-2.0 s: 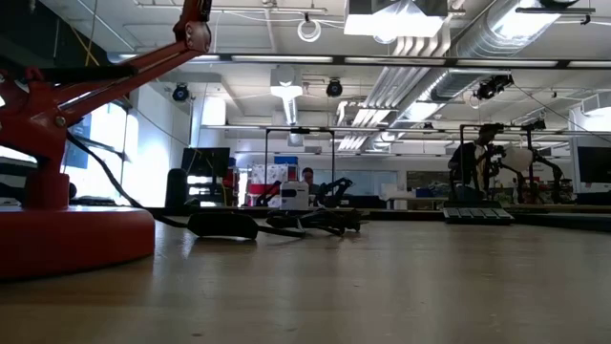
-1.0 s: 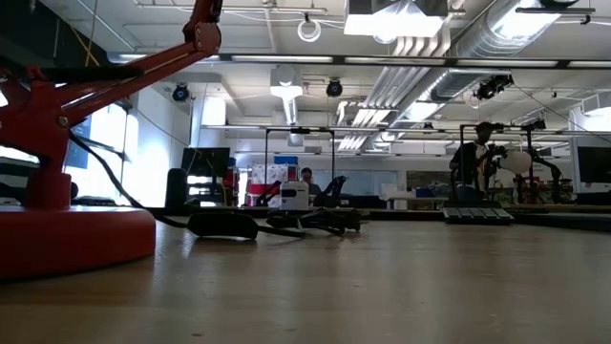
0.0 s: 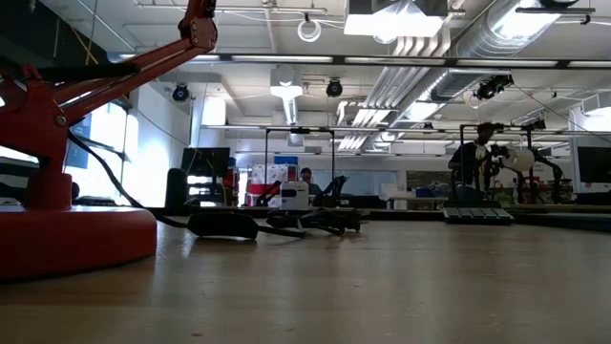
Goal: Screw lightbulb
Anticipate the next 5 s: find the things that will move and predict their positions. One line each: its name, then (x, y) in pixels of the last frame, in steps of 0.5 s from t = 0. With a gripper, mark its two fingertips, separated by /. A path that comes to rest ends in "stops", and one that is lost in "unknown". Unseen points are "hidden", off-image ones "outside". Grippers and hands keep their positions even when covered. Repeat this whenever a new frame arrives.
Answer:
red desk lamp: (78, 132) (73, 131) (67, 131) stops

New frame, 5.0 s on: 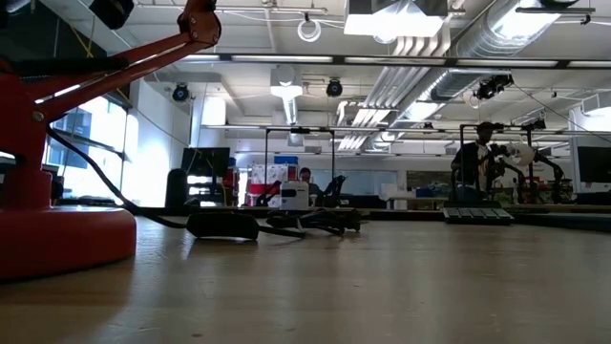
white light bulb: hidden hidden hidden hidden hidden (447, 6) (451, 108) (437, 99) (431, 107) (451, 165) (506, 199)
left gripper: outside outside (146, 12)/(143, 17) (158, 35)/(154, 40) (155, 50)/(151, 55) (158, 50)/(155, 54) (161, 65)/(158, 70) (164, 72)/(160, 75) (166, 72)/(162, 77) (167, 76)/(163, 80) (164, 96)/(160, 102)
right gripper: outside outside outside outside outside (468, 0)/(456, 32) (459, 97)/(459, 124) (447, 98)/(446, 112) (441, 102)/(440, 123) (436, 104)/(427, 127) (431, 98)/(421, 121)

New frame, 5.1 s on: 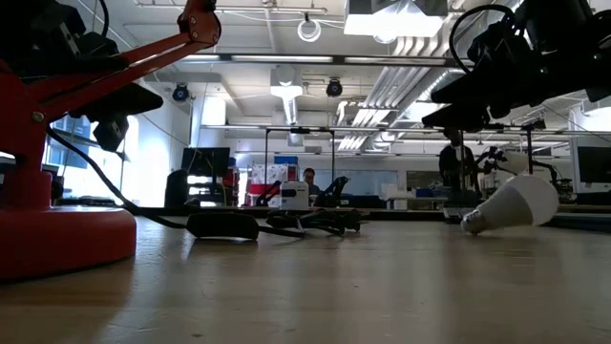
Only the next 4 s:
white light bulb: (515, 203) (516, 210) (505, 210) (512, 210) (520, 210) (520, 211) (516, 210) stops
left gripper: (163, 99)/(159, 105) (157, 78)/(153, 83) (147, 71)/(143, 76) (148, 73)/(144, 78) stops
right gripper: (431, 97)/(421, 120) (458, 87)/(443, 112) (480, 65)/(461, 94) (488, 59)/(464, 90) (494, 55)/(465, 88) stops

